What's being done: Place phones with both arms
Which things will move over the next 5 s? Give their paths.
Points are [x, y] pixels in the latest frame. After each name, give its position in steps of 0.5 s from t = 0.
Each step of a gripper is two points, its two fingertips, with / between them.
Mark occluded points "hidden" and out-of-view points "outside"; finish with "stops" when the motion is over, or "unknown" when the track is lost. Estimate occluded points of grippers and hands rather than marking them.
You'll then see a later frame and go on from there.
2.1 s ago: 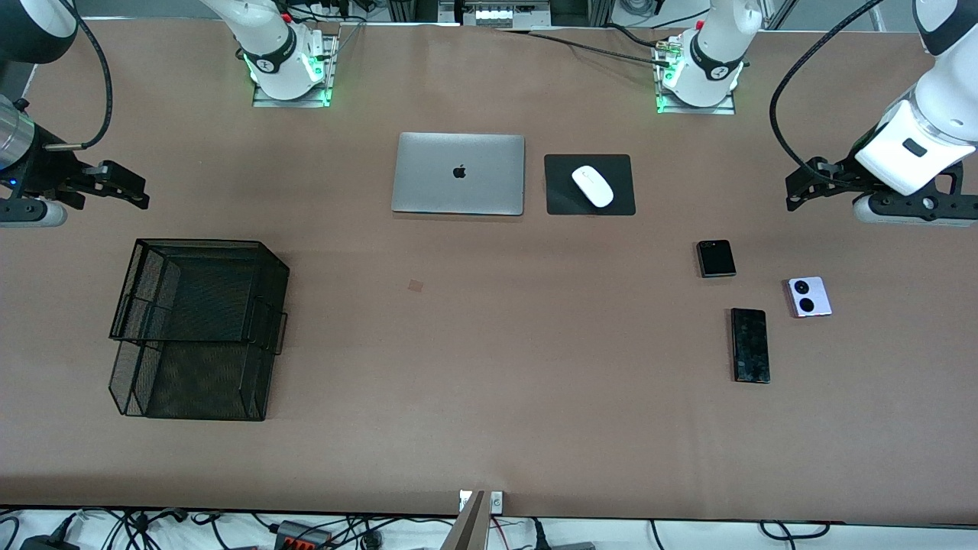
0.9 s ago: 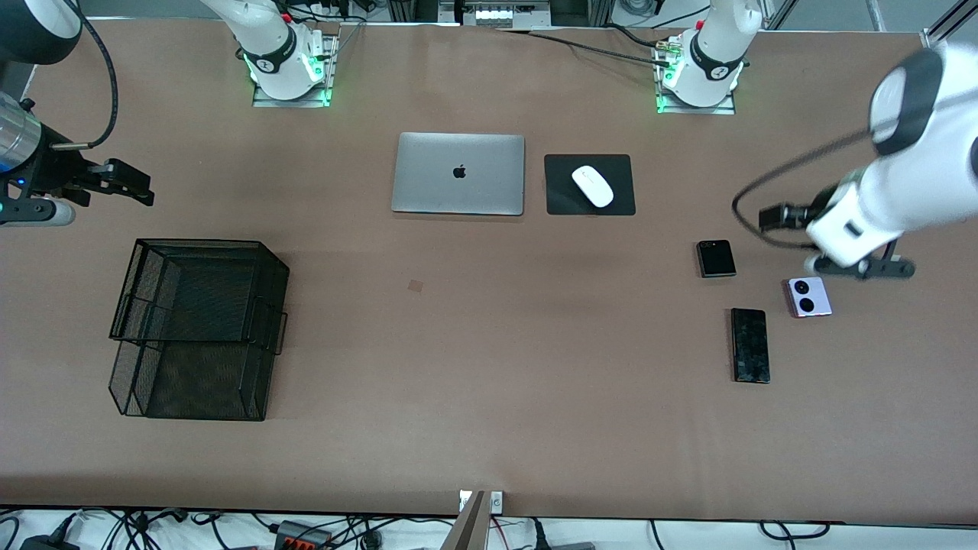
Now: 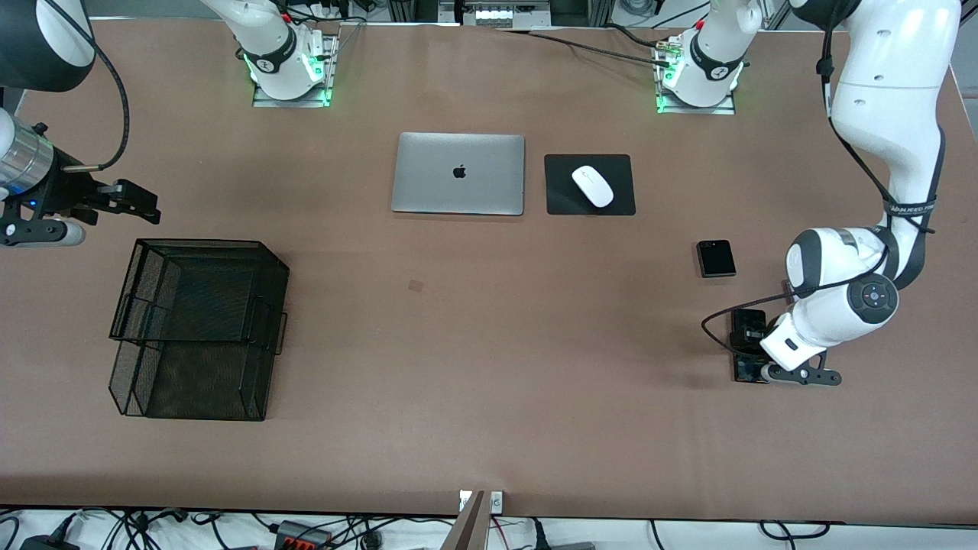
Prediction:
long black phone: [749, 345] [749, 345] [741, 345] [721, 341] [607, 311] [513, 297] [485, 286] stops
robot's left gripper: [735, 347]/[777, 351] [733, 345]/[773, 349] [730, 345]/[765, 348] [708, 341]/[741, 346] [588, 306]/[621, 313] [492, 293]/[524, 297] [460, 280]/[493, 285] [478, 291]/[518, 294] [617, 308]/[662, 309] [702, 295]/[748, 296] [701, 265]/[743, 266]
robot's right gripper: [98, 220]/[155, 219] [98, 226]/[155, 225] [102, 226]/[159, 224] [111, 228]/[167, 225] [165, 244]/[219, 236] [206, 259]/[258, 250] [210, 264]/[261, 256] [224, 269]/[275, 258] [279, 283]/[326, 269] [388, 287]/[431, 279] [440, 269]/[480, 272]

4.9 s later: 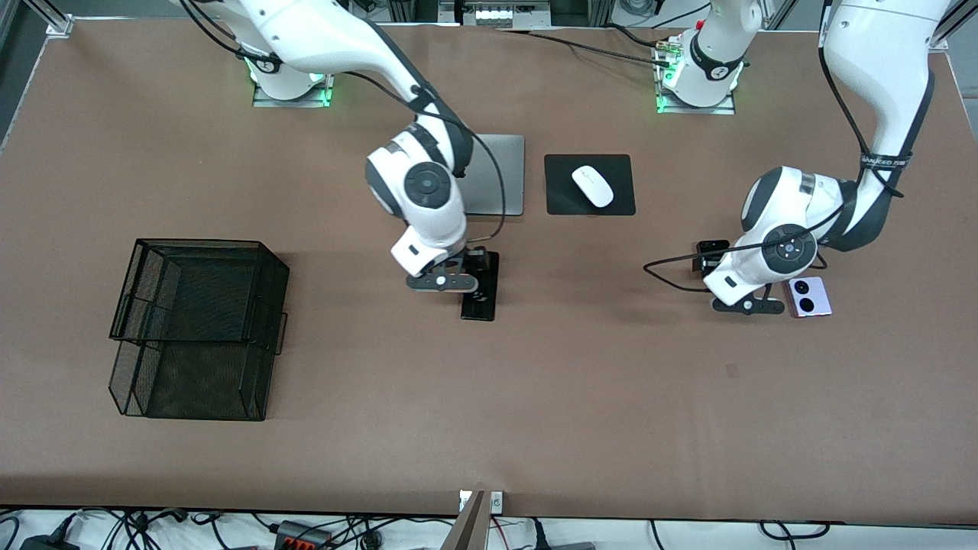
long black phone: [480, 284] [480, 284] [480, 284] [476, 291] [460, 299] [357, 296] [262, 288] [204, 270] [213, 278] [225, 290] [226, 291]
small black folded phone: [715, 258] [715, 258] [715, 258] [714, 258] [707, 259] [667, 271] [607, 278] [497, 272] [460, 254] stops
robot's left gripper: [703, 269]/[746, 270] [706, 261]/[747, 261] [699, 260]/[738, 259] [695, 259]/[733, 258] [695, 260]/[727, 259] [694, 268]/[729, 269] [588, 280]/[622, 283] [476, 272]/[507, 273] [445, 252]/[476, 254] [464, 261]/[503, 263] [584, 290]/[628, 288]
robot's right gripper: [430, 271]/[471, 272] [461, 272]/[500, 278] [462, 279]/[500, 285] [464, 285]/[496, 290] [448, 301]/[481, 305] [327, 311]/[365, 313] [233, 288]/[273, 289] [184, 265]/[222, 270] [194, 276]/[231, 280] [198, 288]/[238, 292] [177, 294]/[226, 297]

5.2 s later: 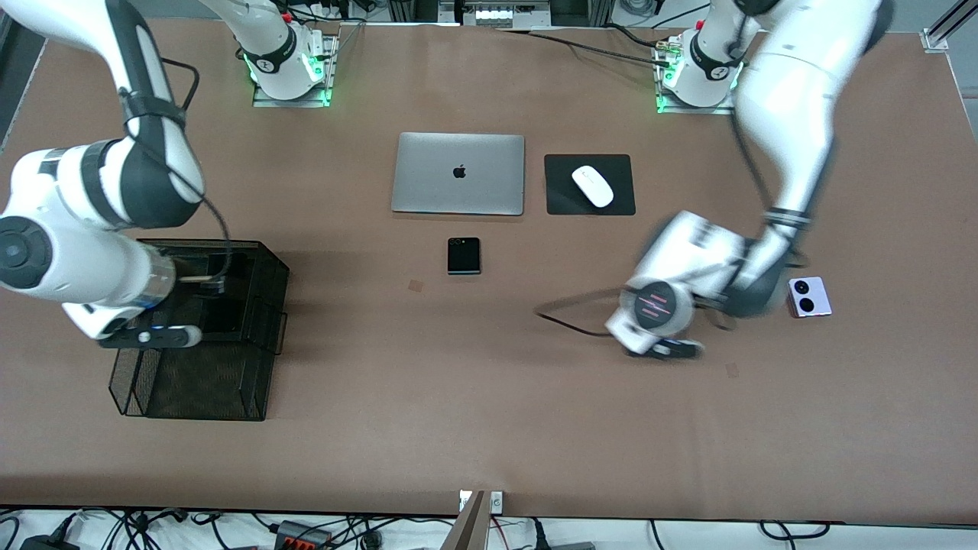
small black folded phone: [463, 255] [463, 255] [463, 255] [463, 255] hidden hidden hidden [396, 281] [328, 288] [205, 301] [186, 301]
lavender folded phone: [808, 296] [808, 296] [808, 296] [808, 296] [808, 296] [808, 296] [808, 296] [806, 295] [767, 292] [691, 290] [575, 281]
robot's left gripper: [637, 300]/[682, 299] [765, 310]/[813, 310] [800, 306]/[841, 307] [790, 301]/[829, 303] [788, 299]/[827, 301] [789, 300]/[828, 299] [790, 299]/[829, 297] [788, 296]/[821, 295] [775, 290]/[810, 291] [669, 285]/[704, 294] [511, 282]/[544, 288]
robot's right gripper: [188, 293]/[238, 293] [309, 293]/[355, 281] [405, 279]/[448, 272] [438, 264]/[478, 262] [445, 258]/[484, 256] [442, 257]/[479, 255] [446, 257]/[478, 256] [429, 276]/[463, 276] [302, 293]/[341, 298] [190, 298]/[230, 301] [146, 290]/[183, 292]

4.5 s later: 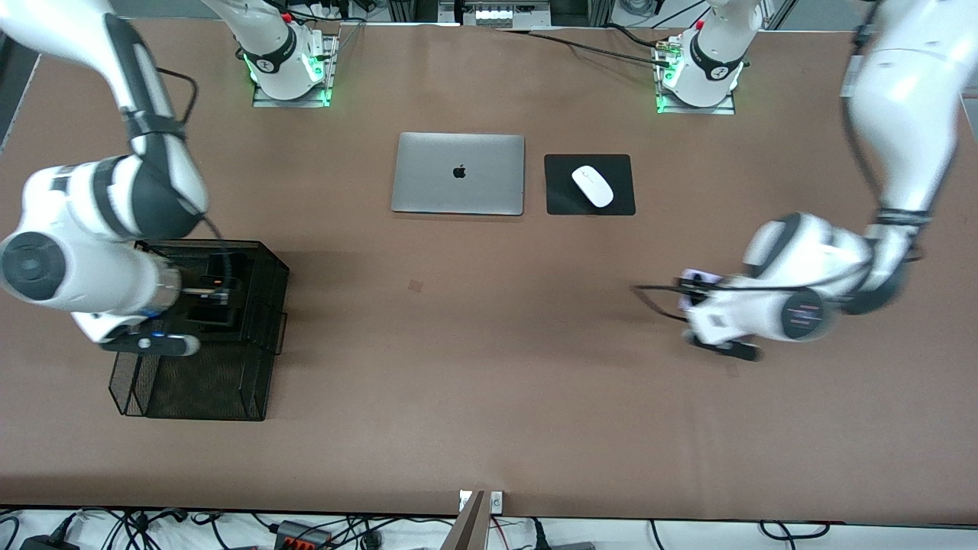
small black folded phone: [206, 301] [187, 301] [168, 301] [173, 301] [173, 301] hidden [173, 301] stops
lavender folded phone: [700, 290] [584, 282] [468, 274] stops
robot's left gripper: [682, 287]/[717, 296] [520, 281]/[554, 287] [446, 268]/[478, 274] [451, 275]/[489, 281] [531, 290]/[575, 294] [651, 286]/[704, 295] [734, 259]/[791, 274] [797, 229]/[859, 238] [808, 211]/[870, 218] stops
robot's right gripper: [197, 297]/[236, 301] [147, 290]/[184, 293] [154, 298]/[189, 300] [130, 302]/[178, 303] [142, 294]/[192, 291] [212, 307]/[260, 297] [344, 308]/[386, 296] [420, 277]/[462, 275] [446, 270]/[484, 276] [449, 270]/[485, 280] [451, 273]/[488, 283]

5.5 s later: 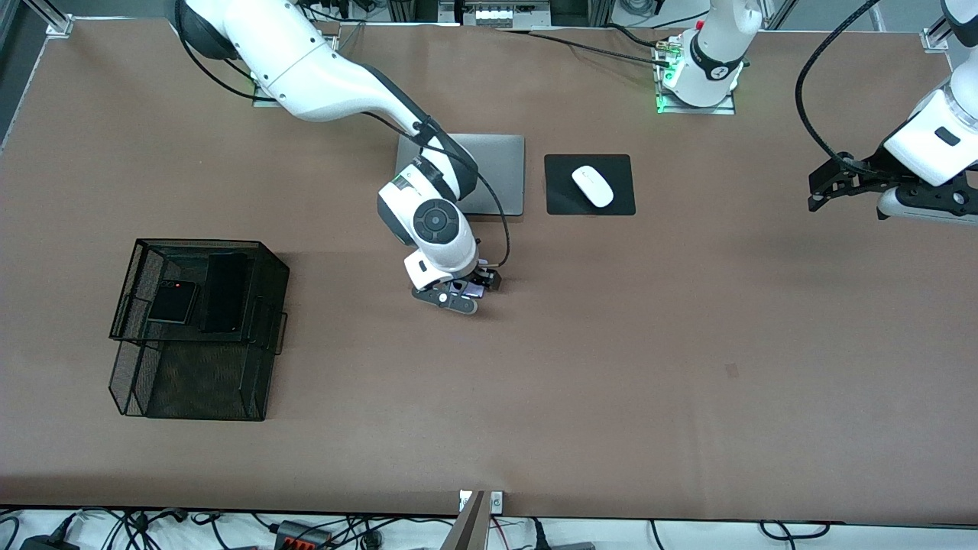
lavender folded phone: [468, 277] [469, 278] [463, 289] [457, 301] [361, 326] [263, 352] [190, 371] stops
robot's right gripper: [449, 276]/[486, 286] [448, 276]/[485, 286] [451, 276]/[485, 284] [436, 297]/[470, 307] [342, 340]/[380, 352] [232, 365]/[274, 372] [157, 374]/[201, 379] [169, 377]/[210, 380] [172, 372]/[217, 374] [122, 381]/[177, 384] [114, 304]/[171, 307]

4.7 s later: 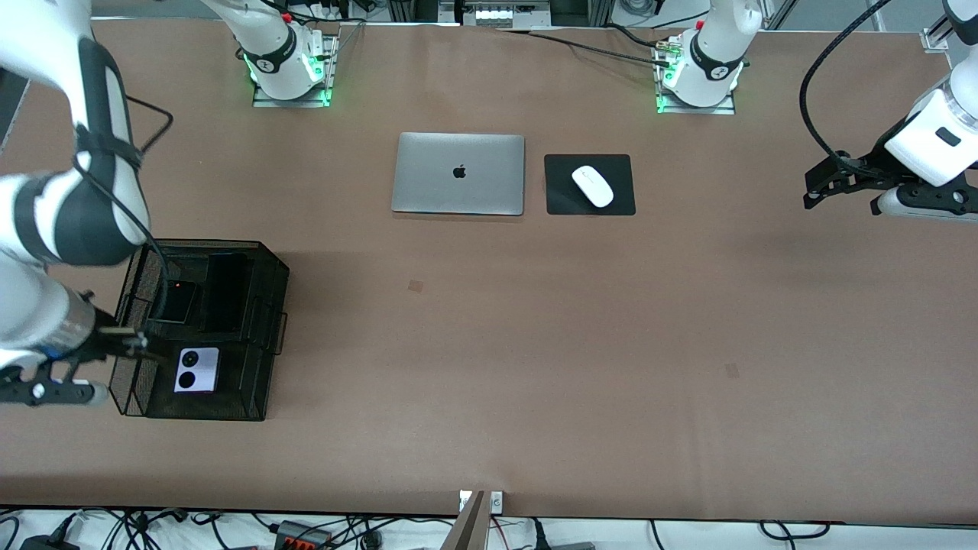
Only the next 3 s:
robot's right gripper: [108, 352]/[165, 355] [112, 285]/[168, 288] [74, 271]/[133, 274] [67, 252]/[128, 254] [86, 216]/[144, 218] [82, 210]/[141, 212] [81, 206]/[140, 207]

